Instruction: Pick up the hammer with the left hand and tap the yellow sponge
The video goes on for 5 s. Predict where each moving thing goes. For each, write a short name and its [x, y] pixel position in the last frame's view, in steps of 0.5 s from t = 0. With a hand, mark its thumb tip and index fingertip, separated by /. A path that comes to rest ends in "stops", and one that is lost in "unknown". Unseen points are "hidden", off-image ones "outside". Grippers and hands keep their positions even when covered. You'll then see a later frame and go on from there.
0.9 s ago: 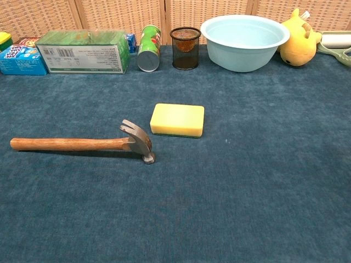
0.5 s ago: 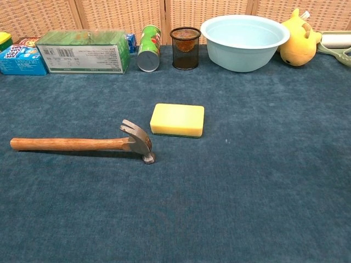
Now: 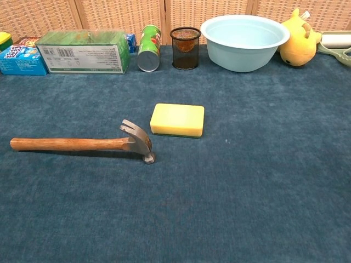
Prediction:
wooden-handled claw hammer: [85, 144] [85, 144] [85, 144] [85, 144] [86, 144] [88, 133] [73, 98] [68, 71] [98, 88] [112, 95] [108, 89]
left robot hand: outside [57, 125]/[89, 96] [92, 144]/[111, 124] [99, 156]/[117, 137] [100, 152]/[114, 150] [103, 140]/[118, 143] [89, 105]/[107, 110] [87, 78]/[105, 85] [122, 95]/[134, 103] [138, 102]/[148, 111] [135, 95]/[145, 104]

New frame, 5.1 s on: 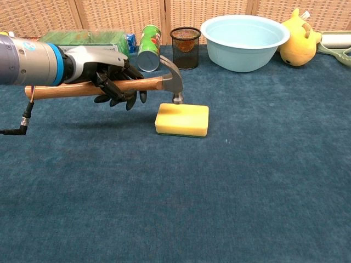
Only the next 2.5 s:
wooden-handled claw hammer: [106, 87] [107, 105] [75, 84] [52, 105] [75, 125] [71, 130]
left robot hand: [133, 94]/[144, 102] [132, 112]/[141, 121] [100, 88]/[111, 99] [74, 111]/[84, 118] [92, 136]/[116, 83] [41, 119]/[64, 54]

